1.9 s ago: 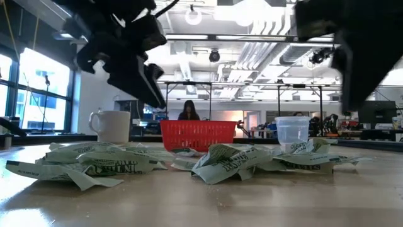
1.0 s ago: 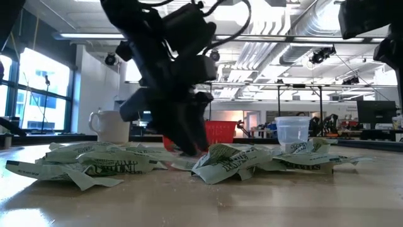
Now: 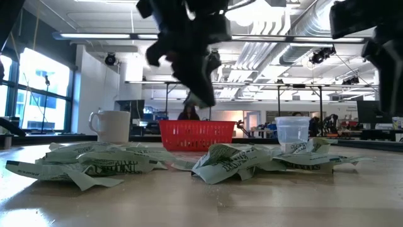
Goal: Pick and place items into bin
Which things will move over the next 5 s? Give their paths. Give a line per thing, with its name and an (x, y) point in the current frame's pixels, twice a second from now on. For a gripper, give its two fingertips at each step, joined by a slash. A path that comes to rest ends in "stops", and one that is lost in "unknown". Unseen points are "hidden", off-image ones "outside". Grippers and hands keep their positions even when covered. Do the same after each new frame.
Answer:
pale green packet: (303, 149) (303, 149) (303, 149) (303, 149) (304, 149) (305, 149) (283, 118) (219, 90) hidden hidden hidden
robot's left gripper: (212, 105)/(212, 105) (209, 108)/(208, 108) (190, 109)/(189, 107) (153, 103)/(152, 100) (122, 123)/(122, 121) (128, 121)/(128, 120) (129, 121)/(128, 120) (133, 120)/(133, 118) (132, 118)/(133, 116) (137, 117)/(137, 114) (137, 116)/(138, 113)
robot's right gripper: (392, 114)/(380, 110) (357, 112)/(351, 108) (325, 125)/(319, 122) (310, 124)/(301, 125) (301, 138)/(306, 140) (317, 156)/(320, 157) (292, 120)/(292, 120) (222, 92)/(222, 92) (208, 94)/(214, 103) (302, 89)/(287, 97) (298, 139)/(275, 134)

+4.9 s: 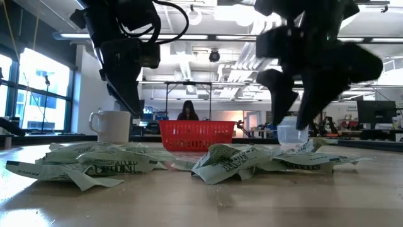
pale green packet: (287, 151) (287, 151) (283, 128) (234, 102) hidden hidden hidden hidden hidden hidden hidden
robot's left gripper: (138, 116)/(138, 112) (137, 117)/(137, 113) (137, 117)/(138, 113) (135, 116)/(134, 111) (133, 84)/(133, 77) (129, 115)/(125, 107) (129, 128)/(147, 121) (147, 134)/(168, 131) (136, 144)/(157, 143) (124, 145)/(162, 143) (125, 160)/(159, 160)
robot's right gripper: (298, 131)/(275, 127) (297, 159)/(278, 155) (298, 151)/(297, 151) (223, 90)/(224, 90) (208, 106)/(210, 106) (259, 83)/(257, 83) (310, 96)/(315, 92) (312, 96)/(317, 90) (311, 95)/(316, 89) (308, 93)/(313, 89) (306, 93)/(311, 89)

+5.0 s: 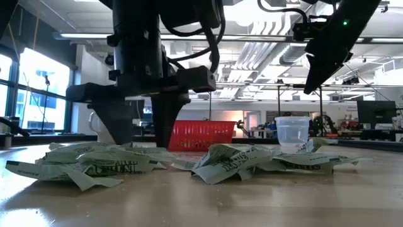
pale green packet: (139, 149) (168, 120) (193, 99) (205, 95) hidden hidden hidden hidden hidden hidden hidden
pale green packet: hidden hidden hidden hidden hidden hidden hidden hidden hidden (258, 120) (223, 107)
robot's left gripper: (125, 160)/(159, 160) (154, 152)/(154, 152) (199, 77)/(199, 77) (207, 96)/(207, 96) (180, 123)/(181, 123) (181, 105)/(191, 105) (156, 80)/(176, 75) (103, 79)/(121, 78) (76, 99)/(91, 98) (63, 116)/(78, 112) (61, 130)/(79, 117)
robot's right gripper: (306, 93)/(311, 89) (306, 93)/(311, 88) (312, 82)/(315, 76) (321, 78)/(326, 75) (318, 77)/(323, 76) (304, 77)/(291, 80) (314, 100)/(284, 99) (269, 135)/(249, 131) (270, 161)/(254, 158) (276, 151)/(275, 151) (216, 94)/(216, 94)

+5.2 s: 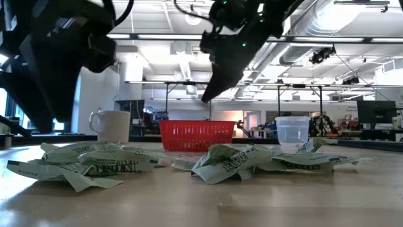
pale green packet: (81, 152) (81, 152) (81, 151) (83, 149) (87, 149) (91, 150) (94, 150) (94, 150) (106, 135) (118, 119) (130, 104)
pale green packet: (64, 175) (64, 175) (64, 175) (64, 176) (64, 177) (64, 178) (64, 178) (64, 178) (67, 179) (70, 179) (74, 180)
robot's left gripper: (46, 133)/(63, 123) (22, 136)/(61, 124) (39, 155)/(83, 142) (19, 159)/(64, 151) (11, 173)/(42, 169) (95, 144)/(95, 144) (89, 113)/(97, 104) (11, 160)/(76, 151) (52, 163)/(100, 154) (79, 157)/(87, 156) (131, 104)/(131, 104)
robot's right gripper: (203, 101)/(203, 101) (224, 96)/(224, 95) (253, 98)/(254, 94) (279, 119)/(280, 113) (298, 124)/(302, 120) (299, 117)/(302, 113) (312, 106)/(315, 104) (317, 105)/(318, 101) (318, 105)/(318, 100) (315, 104)/(318, 100) (314, 103)/(317, 99)

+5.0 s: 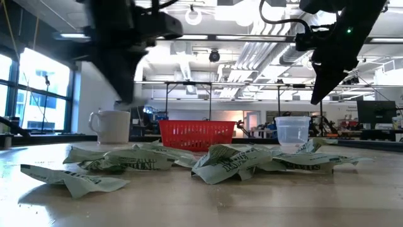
pale green packet: (130, 104) (186, 98) hidden hidden hidden hidden hidden hidden hidden hidden hidden
pale green packet: (329, 153) (329, 153) (329, 153) (329, 153) (315, 141) (279, 112) (220, 93) hidden hidden hidden hidden
pale green packet: (126, 152) (126, 152) (126, 152) (126, 152) (126, 152) (126, 152) (126, 152) (126, 152) (126, 152) (124, 152) (151, 118)
robot's left gripper: (131, 104)/(131, 104) (190, 103)/(192, 103) (165, 100)/(180, 95) (128, 88)/(144, 83) (124, 89)/(135, 86) (114, 90)/(123, 88) (110, 92)/(119, 88) (66, 128)/(82, 125) (101, 137)/(121, 132) (105, 163)/(110, 166) (116, 149)/(116, 149)
robot's right gripper: (314, 103)/(317, 99) (325, 98)/(327, 98) (349, 98)/(321, 104) (380, 140)/(324, 141) (358, 173)/(333, 168) (292, 126)/(291, 126) (224, 96)/(224, 96) (220, 109)/(219, 110) (256, 92)/(248, 95) (293, 109)/(288, 113) (290, 100)/(286, 105)

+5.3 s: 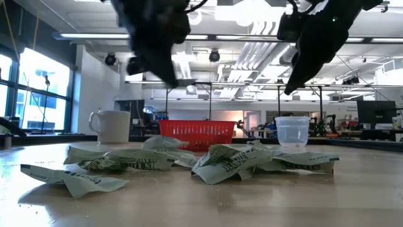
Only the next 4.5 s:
pale green packet: (182, 83) (190, 98) hidden hidden hidden hidden hidden hidden hidden hidden
robot's left gripper: (175, 88)/(175, 88) (187, 98)/(193, 94) (171, 71)/(183, 56) (160, 55)/(167, 44) (149, 62)/(154, 55) (132, 92)/(138, 84) (84, 114)/(96, 83) (91, 105)/(109, 79) (77, 113)/(90, 97) (70, 120)/(80, 107)
robot's right gripper: (288, 86)/(285, 93) (288, 75)/(284, 88) (259, 123)/(276, 135) (260, 159)/(273, 160) (249, 118)/(250, 119) (202, 86)/(207, 93) (215, 73)/(217, 78) (263, 114)/(239, 108) (221, 147)/(208, 139) (226, 156)/(211, 149)

